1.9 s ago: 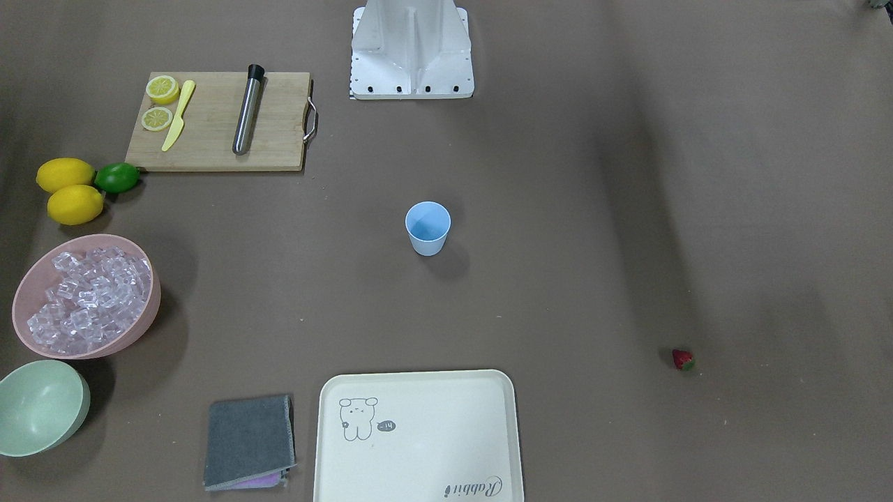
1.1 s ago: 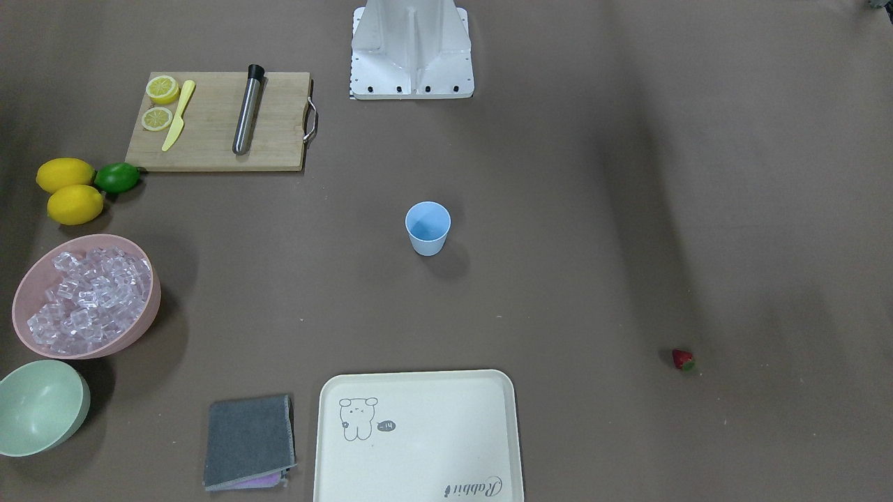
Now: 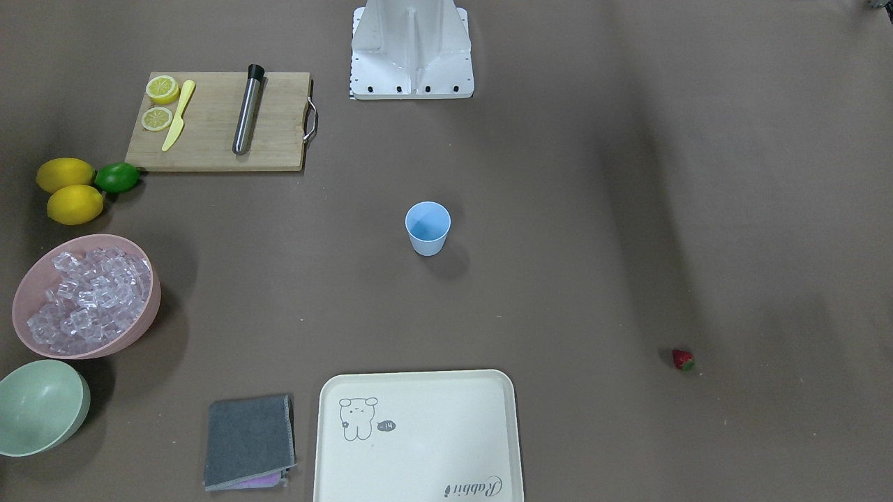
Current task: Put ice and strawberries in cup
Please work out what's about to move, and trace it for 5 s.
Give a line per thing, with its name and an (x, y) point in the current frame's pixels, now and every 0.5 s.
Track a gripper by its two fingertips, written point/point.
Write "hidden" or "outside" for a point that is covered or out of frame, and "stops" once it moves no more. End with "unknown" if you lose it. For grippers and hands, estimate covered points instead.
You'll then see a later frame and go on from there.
black robot gripper: outside outside (63, 273)/(4, 278) (75, 288)/(16, 291) (88, 300)/(26, 302) (100, 307)/(36, 310) (105, 313)/(41, 317) (106, 316)/(43, 320) (106, 317)/(44, 321) (106, 319)/(46, 322) (104, 320)/(55, 323)

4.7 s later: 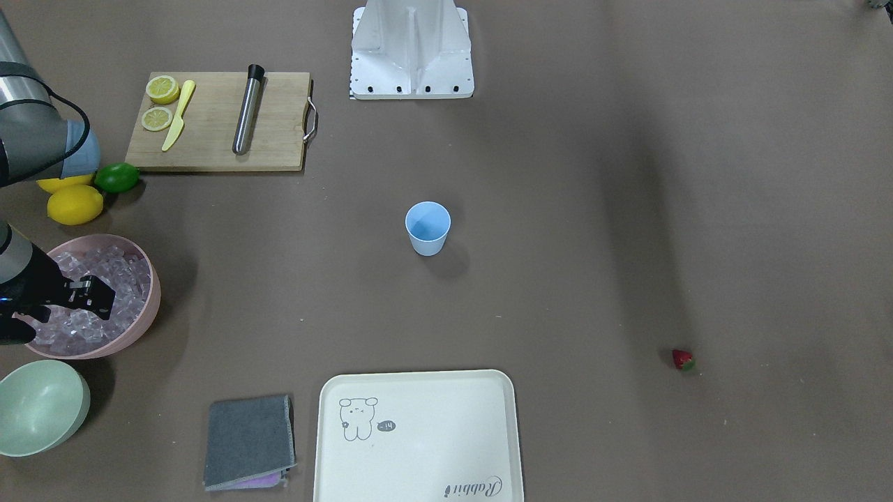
clear ice cube: (82, 318) (82, 318) (82, 317) (78, 312) (83, 304) (139, 284) (202, 263) (292, 234) (357, 221) (402, 219) (421, 221)
black robot gripper: (106, 319)/(46, 322) (102, 321)/(60, 323) (99, 322)/(72, 323) (94, 316)/(68, 317) (97, 308)/(72, 309) (152, 287)/(128, 288) (215, 265)/(191, 266) (305, 238)/(281, 237) (369, 225)/(347, 222) (411, 223)/(394, 217) (430, 223)/(414, 216)

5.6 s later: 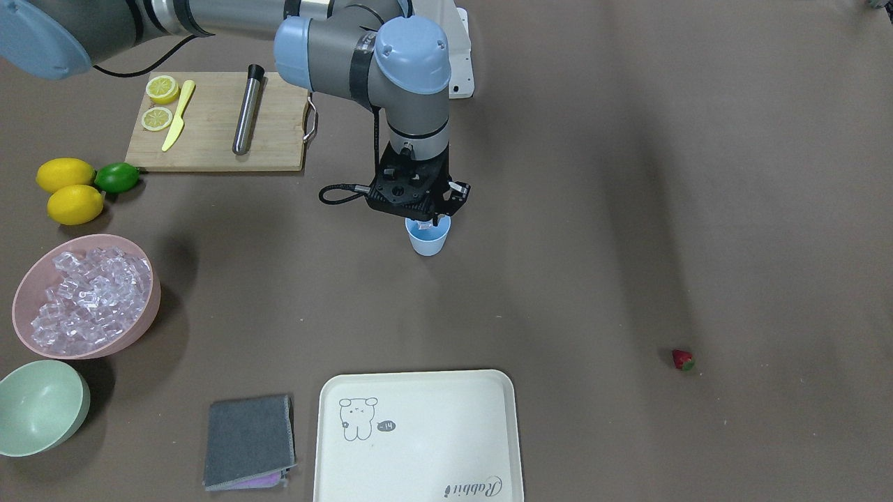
black robot gripper: (435, 224)/(419, 219) (435, 231)/(408, 221) (434, 237)/(397, 224) (335, 252)/(287, 242) (210, 269)/(152, 263) outside outside outside outside outside outside

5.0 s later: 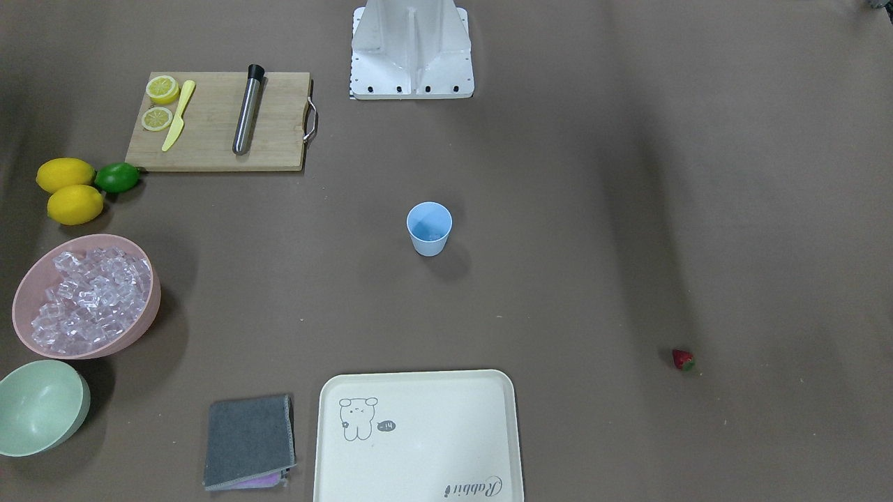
black robot gripper: outside outside (28, 253)/(1, 256) (67, 269)/(21, 271) (103, 281)/(40, 283) (120, 275)/(58, 280) (112, 274)/(50, 280) (104, 273)/(42, 279) (101, 267)/(39, 276) (107, 251)/(49, 264) (101, 253)/(49, 270)

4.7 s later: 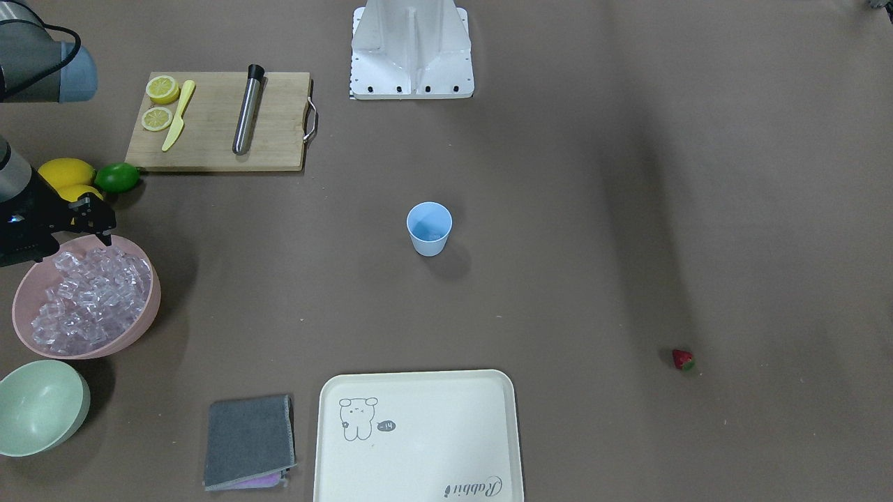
black robot gripper: (109, 245)/(53, 259) (96, 258)/(47, 276) (84, 269)/(43, 291) (89, 269)/(53, 291) (89, 268)/(57, 289) (90, 266)/(63, 284) (91, 264)/(69, 278) stops

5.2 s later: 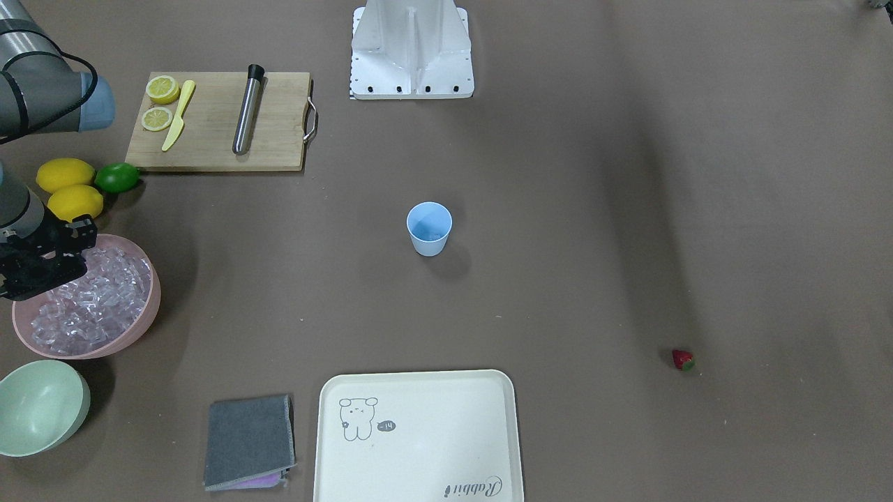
clear ice cube: (80, 262) (79, 257) (79, 251) (78, 246) (170, 231) hidden hidden hidden hidden hidden hidden
black robot gripper: (87, 258)/(71, 271) (89, 255)/(71, 265) (91, 252)/(71, 260) (93, 248)/(71, 255) (185, 235)/(162, 240) (261, 222)/(240, 227) (334, 210)/(315, 215) (401, 199)/(384, 204) (415, 207)/(396, 209) (428, 221)/(405, 219) (440, 234)/(413, 227)

